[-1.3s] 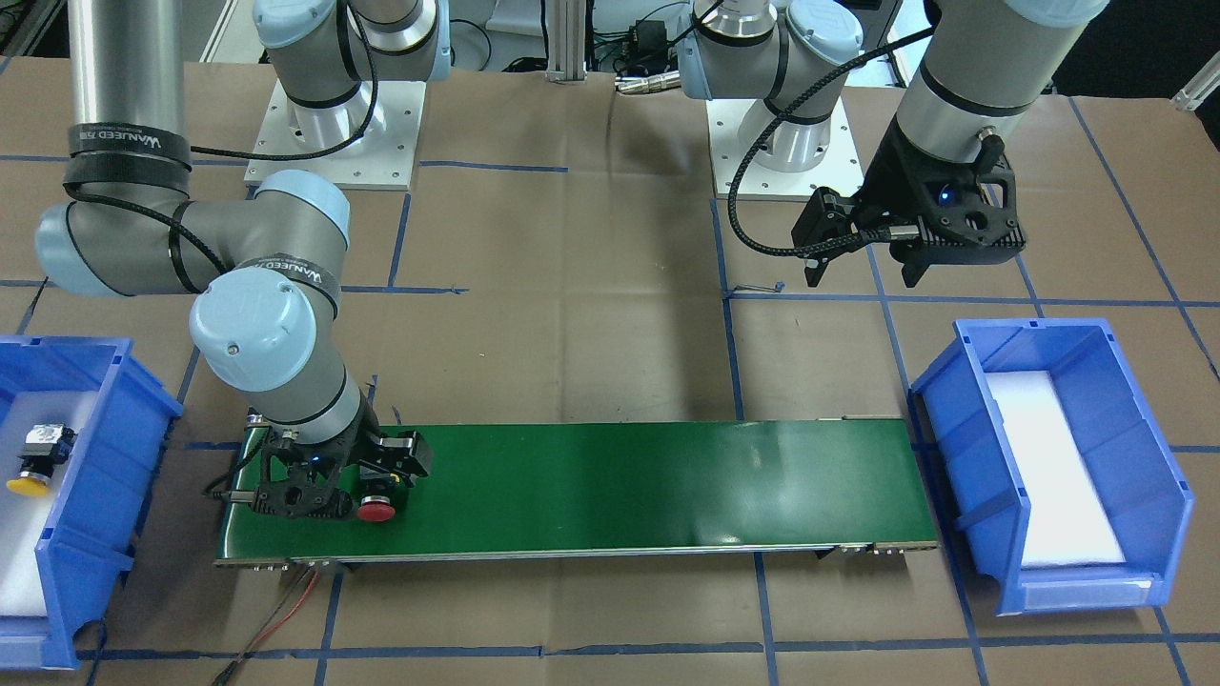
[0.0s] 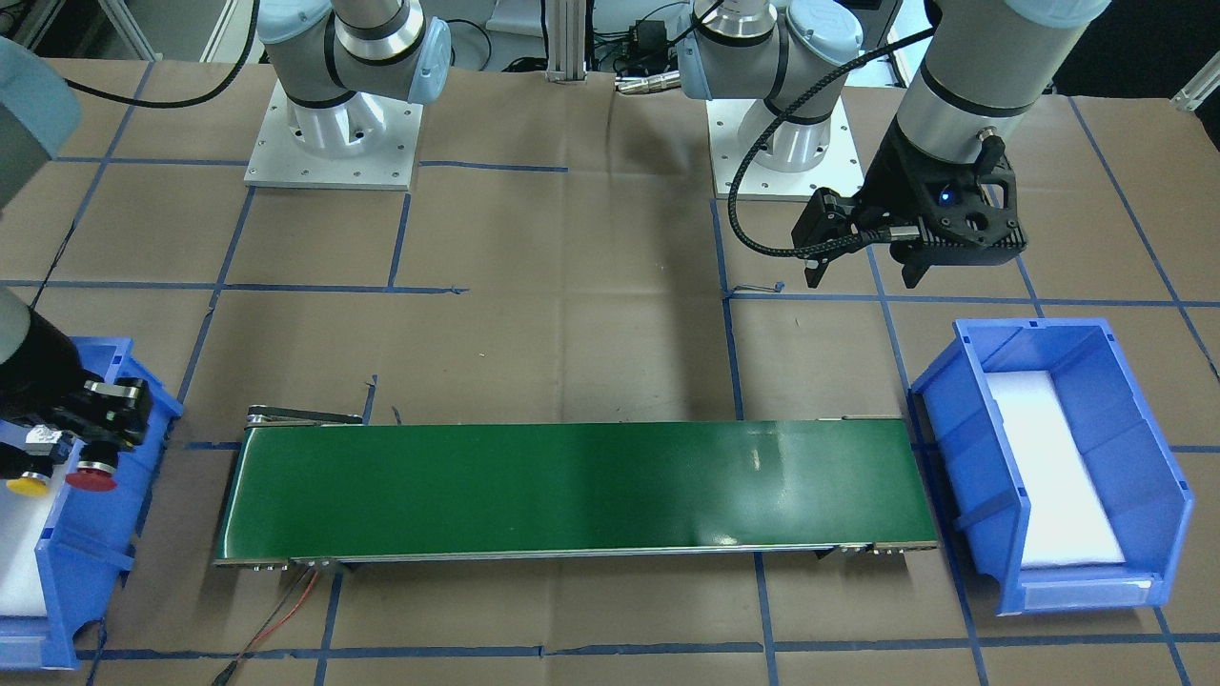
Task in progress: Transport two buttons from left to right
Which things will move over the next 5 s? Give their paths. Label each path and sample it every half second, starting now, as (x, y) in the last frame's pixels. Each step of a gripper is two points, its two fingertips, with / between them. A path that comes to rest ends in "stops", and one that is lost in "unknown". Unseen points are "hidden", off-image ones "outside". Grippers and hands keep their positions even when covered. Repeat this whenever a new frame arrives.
red mushroom push button: (95, 463) (9, 477) (3, 518) (2, 539) (5, 549) (12, 552) stops
robot's right gripper: (138, 438)/(96, 436) (11, 443)/outside (11, 489)/outside (15, 523)/outside (26, 532)/outside (39, 545)/outside outside (5, 419)/outside (237, 316)/(124, 302) (327, 252)/(220, 241) (335, 264)/(233, 253)

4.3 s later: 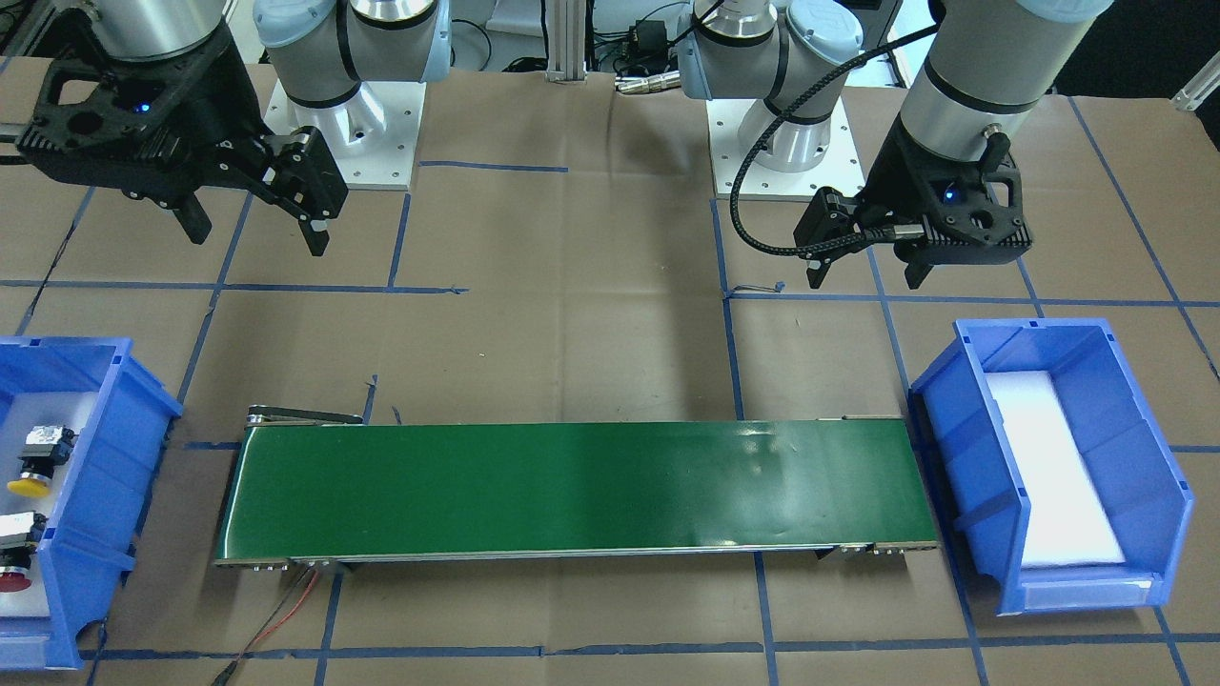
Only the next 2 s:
robot's right gripper: (317, 251)/(208, 240) (334, 263)/(231, 252) stops

